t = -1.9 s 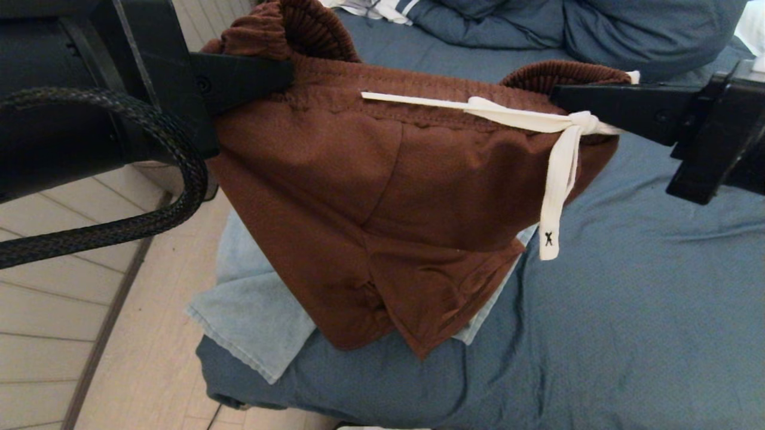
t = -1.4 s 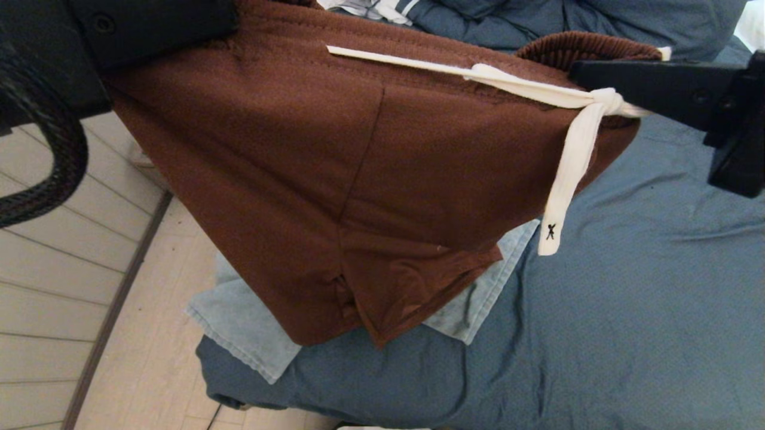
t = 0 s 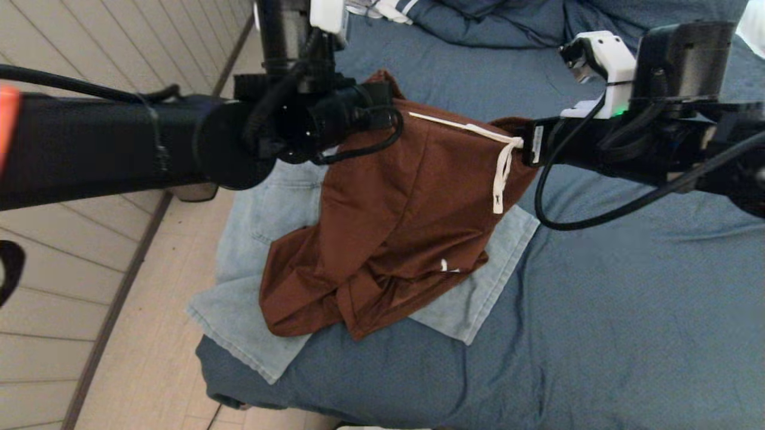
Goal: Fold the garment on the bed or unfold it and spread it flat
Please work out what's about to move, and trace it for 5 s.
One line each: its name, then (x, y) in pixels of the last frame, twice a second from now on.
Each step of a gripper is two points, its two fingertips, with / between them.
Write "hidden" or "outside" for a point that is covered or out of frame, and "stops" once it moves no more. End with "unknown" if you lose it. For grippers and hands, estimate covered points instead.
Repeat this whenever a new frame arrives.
brown drawstring shorts: (392, 210) (380, 223) (368, 230) (356, 234) (347, 237) stops
robot's left gripper: (355, 93)/(358, 92) (300, 111)/(302, 111) (264, 112)/(280, 110) (249, 120)/(288, 112) (251, 131)/(300, 122) (249, 183)/(278, 178) (245, 232)/(246, 231) (245, 245)/(246, 245) (247, 249)/(248, 249) (250, 253)/(251, 253) (254, 255)/(255, 255)
robot's right gripper: (527, 134)/(533, 133) (496, 137)/(500, 137) (481, 137)/(500, 137) (470, 139)/(510, 138) (460, 143)/(507, 144) (470, 180)/(491, 182) (471, 229)/(473, 229) (467, 249)/(469, 249) (454, 236)/(483, 235) (446, 248)/(485, 244) (447, 256)/(470, 253)

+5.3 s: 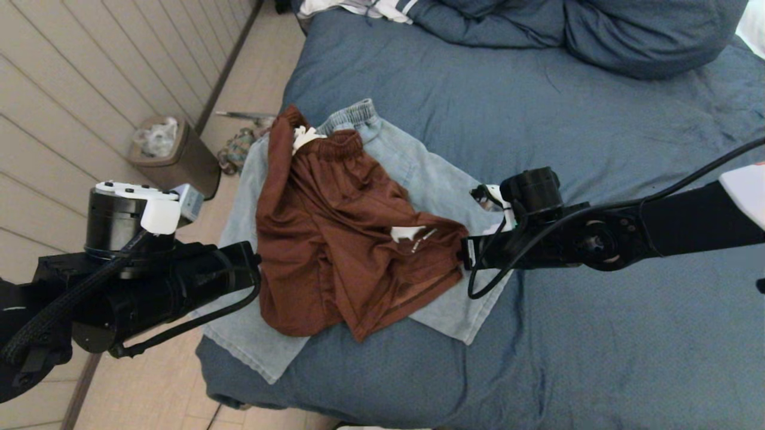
brown drawstring shorts: (347, 237) (354, 236) (406, 229) (476, 245) (486, 255) stops
robot's left gripper: (255, 257)/(256, 256) (256, 261)/(257, 261) (268, 268)/(269, 268) (275, 275)/(276, 275) (279, 278)/(280, 278) (290, 283)/(291, 283) (334, 282)/(335, 282) (363, 268)/(364, 268) (363, 258)/(366, 258) (350, 255)/(384, 260) (356, 264)/(392, 272)
robot's right gripper: (458, 255)/(460, 255) (482, 247)/(484, 246) (606, 243)/(608, 243) (703, 281)/(706, 282) (709, 305)/(725, 307) (694, 263)/(730, 271) (592, 204)/(609, 207) (539, 184)/(540, 185) (517, 189)/(519, 189) stops

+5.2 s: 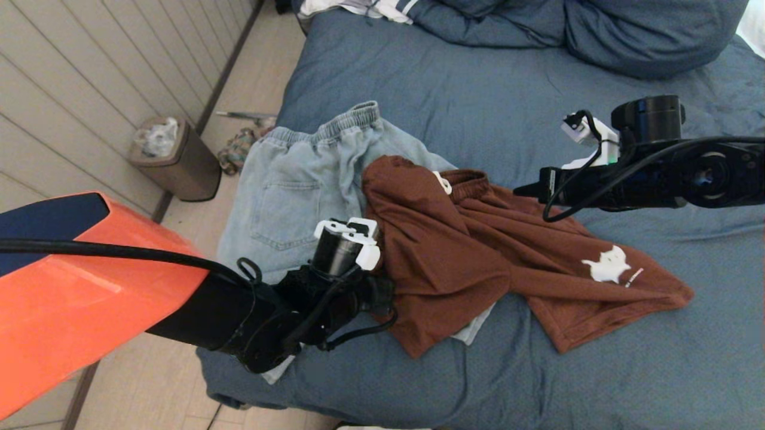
brown drawstring shorts: (488, 257) (488, 257) (488, 257) (490, 263) (496, 272) (500, 289) (499, 301) (499, 313) stops
robot's left gripper: (365, 271)/(390, 278) (379, 276)/(380, 276) (386, 281)/(387, 282) (393, 321)/(394, 322) (411, 403)/(413, 405) outside outside outside outside outside (430, 346)/(490, 360)

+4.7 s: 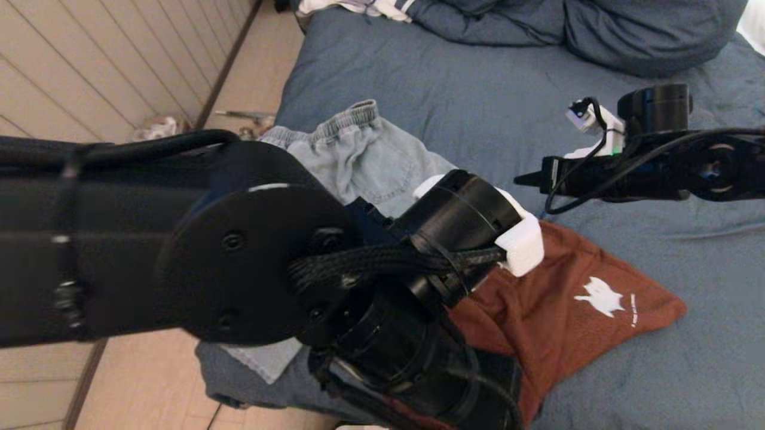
brown drawstring shorts: (495, 317) (495, 317) (495, 317) (495, 317) (495, 317) (495, 317) (495, 317) (495, 315) (494, 308) (493, 300) (493, 299)
robot's left gripper: (462, 414)/outside (420, 327)/(482, 337) (381, 279)/(414, 277) (366, 250)/(367, 250) (362, 250)/(363, 250) (363, 251)/(364, 251) (365, 254)/(366, 254) (366, 256)/(368, 256) (369, 259)/(370, 259) (371, 258)/(372, 258) (396, 236)/(397, 235)
robot's right gripper: (518, 185)/(520, 185) (519, 185)/(520, 185) (516, 189)/(517, 189) (481, 183)/(483, 183) (449, 173)/(465, 172) (424, 195)/(457, 191) (437, 220)/(477, 209) (441, 224)/(468, 217) (447, 201)/(449, 201) (465, 151)/(467, 151) (469, 162)/(472, 161)

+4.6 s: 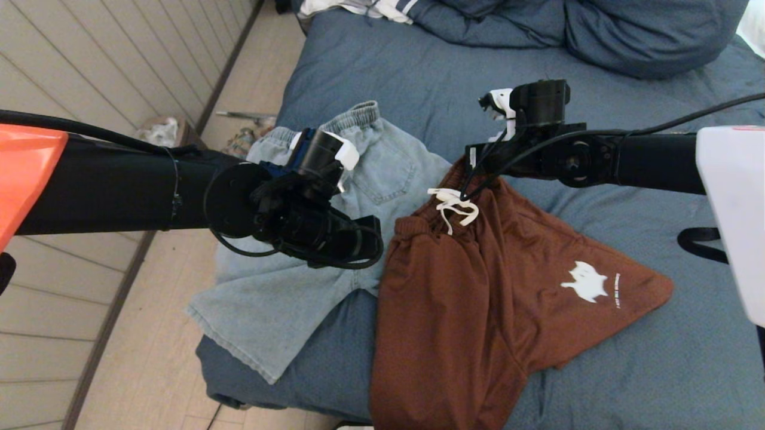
brown drawstring shorts: (493, 299) (493, 299) (493, 300) (493, 300) (493, 300) (489, 298) (478, 282) (471, 280) (472, 282) stops
robot's left gripper: (373, 253)/(374, 253) (399, 233)/(401, 232) (382, 228)/(412, 224) (383, 244)/(425, 240) (397, 246)/(424, 244) (401, 227)/(402, 227) (372, 187)/(373, 186) (358, 173)/(359, 173) (351, 181)/(365, 178) (323, 171)/(361, 161) (307, 195)/(316, 193)
robot's right gripper: (469, 152)/(472, 151) (469, 163)/(471, 163) (471, 170)/(474, 170) (473, 170)/(475, 169) (473, 168)/(476, 167) (473, 167)/(475, 166) (479, 139)/(482, 139) (474, 136)/(476, 136) (463, 140)/(481, 137) (465, 122)/(504, 118) (519, 127)/(528, 126)

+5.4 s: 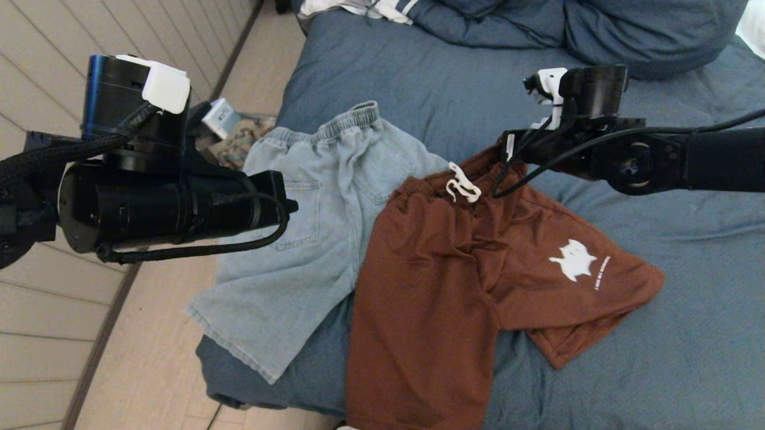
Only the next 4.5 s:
robot's left gripper: (293, 204)/(294, 204) (294, 213)/(296, 213) (293, 227)/(294, 227) (290, 243)/(291, 242) (294, 245)/(295, 245) (295, 250)/(296, 249) (299, 262)/(300, 262) (300, 263)/(302, 263) (305, 269)/(306, 269) (317, 289)/(319, 289)
robot's right gripper: (510, 138)/(513, 137) (494, 130)/(499, 130) (467, 124)/(499, 122) (440, 168)/(479, 176) (462, 145)/(500, 165) (466, 125)/(506, 146) (470, 146)/(514, 158) (482, 155)/(527, 161) (577, 224)/(588, 224) (606, 315)/(611, 315)

